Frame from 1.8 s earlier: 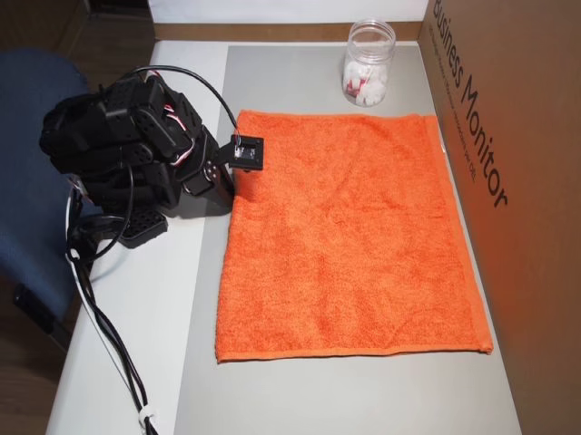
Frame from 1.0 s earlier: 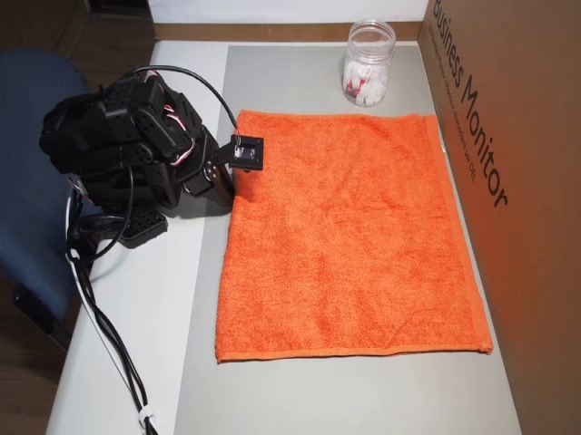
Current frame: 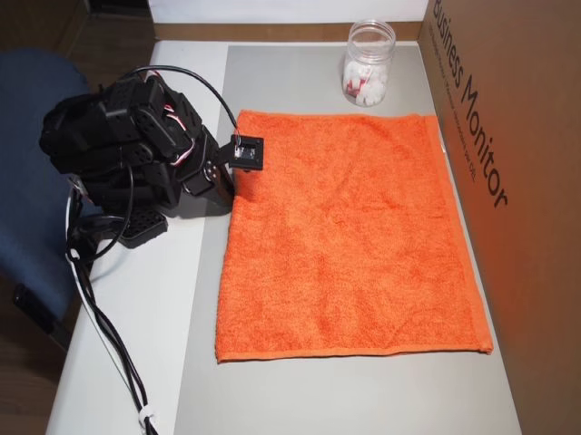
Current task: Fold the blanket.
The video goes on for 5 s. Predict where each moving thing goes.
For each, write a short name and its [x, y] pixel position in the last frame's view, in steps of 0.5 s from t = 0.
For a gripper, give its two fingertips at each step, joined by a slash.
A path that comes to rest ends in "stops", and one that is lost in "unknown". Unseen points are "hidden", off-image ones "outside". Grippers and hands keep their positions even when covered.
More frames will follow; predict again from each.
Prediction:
black robot gripper: [233, 199]/[230, 205] [233, 199]/[229, 205] [231, 195]/[228, 200] [222, 177]/[218, 182] [217, 152]/[214, 156] [227, 140]/[222, 145] [223, 159]/[212, 170] [212, 195]/[194, 213] [215, 249]/[191, 264] [210, 309]/[184, 320] [216, 346]/[190, 353]

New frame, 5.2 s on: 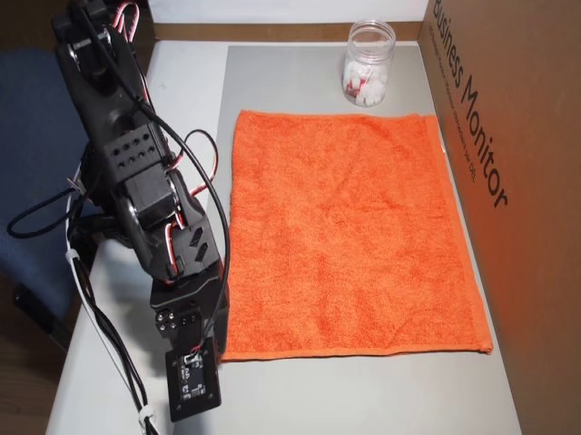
orange towel: [345, 237] [345, 237] [345, 237] [345, 237] [345, 237] [343, 240] [333, 253] [317, 274] [318, 279] [338, 275] [346, 266]
black robot gripper: [221, 356]/[194, 362] [235, 343]/[211, 351] [237, 346]/[214, 353] [236, 349]/[216, 355] [227, 353]/[217, 356] [225, 355]/[216, 359] [210, 365]/[201, 369] [185, 381]/[176, 385] [204, 355]/[194, 361] [271, 300]/[260, 308] [306, 241]/[297, 251]

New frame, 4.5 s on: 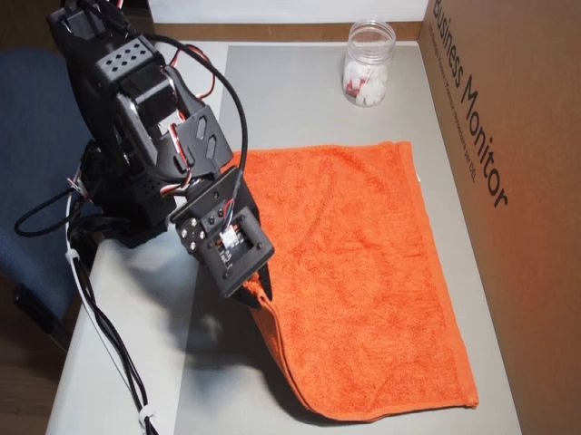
orange towel: [338, 275] [346, 266] [355, 257] [361, 244] [366, 228] [369, 216] [366, 222] [364, 226] stops
black robot gripper: [271, 300]/[260, 308] [306, 241]/[297, 251] [341, 181]/[335, 194] [365, 133]/[360, 146] [382, 92]/[378, 104] [396, 64]/[392, 74] [394, 86]/[390, 95] [393, 104]/[389, 112] [393, 115]/[389, 123] [395, 126]/[391, 133] [394, 129]/[389, 136]

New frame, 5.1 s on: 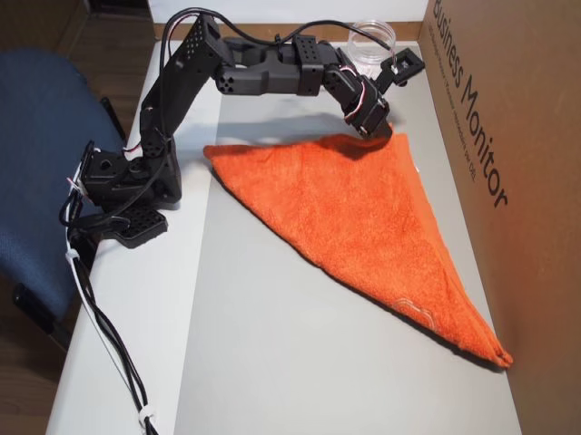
orange towel: [360, 226] [360, 221] [360, 217] stops
black robot gripper: [393, 130]/[389, 137] [389, 134]/[381, 138] [385, 138]/[373, 140] [381, 142]/[365, 141] [362, 120]/[346, 118] [354, 92]/[335, 89] [332, 80]/[311, 80] [305, 71]/[283, 76] [269, 88]/[244, 96] [269, 159]/[245, 154] [267, 192]/[248, 184]

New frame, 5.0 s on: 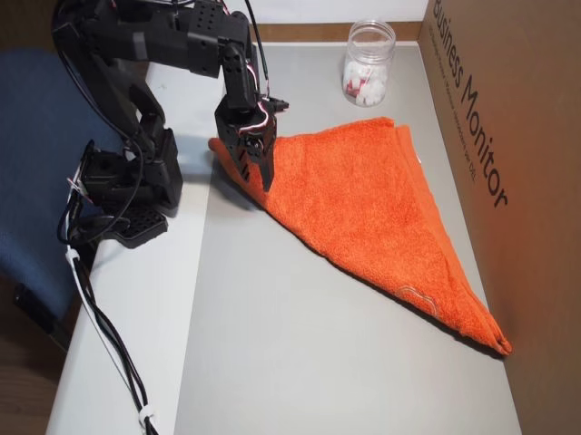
orange towel: [360, 213] [361, 213] [361, 213] [364, 212] [371, 209] stops
black robot gripper: [267, 192]/[248, 184] [263, 193]/[249, 188] [260, 194]/[250, 192] [260, 188]/[253, 189] [267, 175]/[260, 175] [267, 162]/[259, 162] [259, 149]/[248, 152] [251, 136]/[236, 141] [247, 128]/[230, 134] [252, 130]/[235, 134] [254, 126]/[238, 130]

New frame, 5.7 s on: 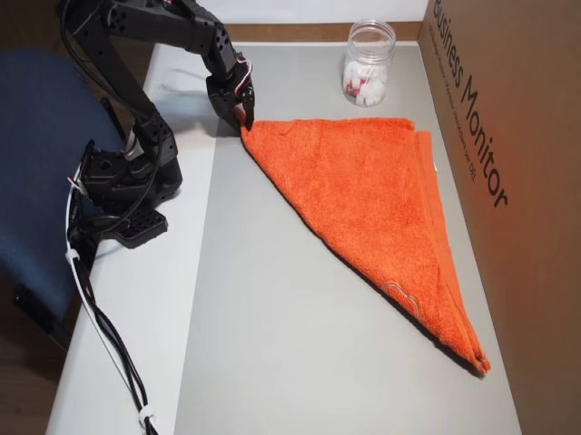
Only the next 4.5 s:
orange towel: [375, 207] [373, 205] [368, 201] [348, 191] [331, 181] [326, 173] [325, 172] [324, 171] [329, 178] [337, 188]
black robot gripper: [250, 130]/[241, 130] [248, 119]/[239, 120] [243, 106]/[235, 108] [232, 77]/[225, 82] [224, 49]/[218, 55] [229, 23]/[225, 33] [249, 14]/[245, 22] [268, 4]/[264, 10] [302, 30]/[297, 38] [338, 69]/[331, 82]

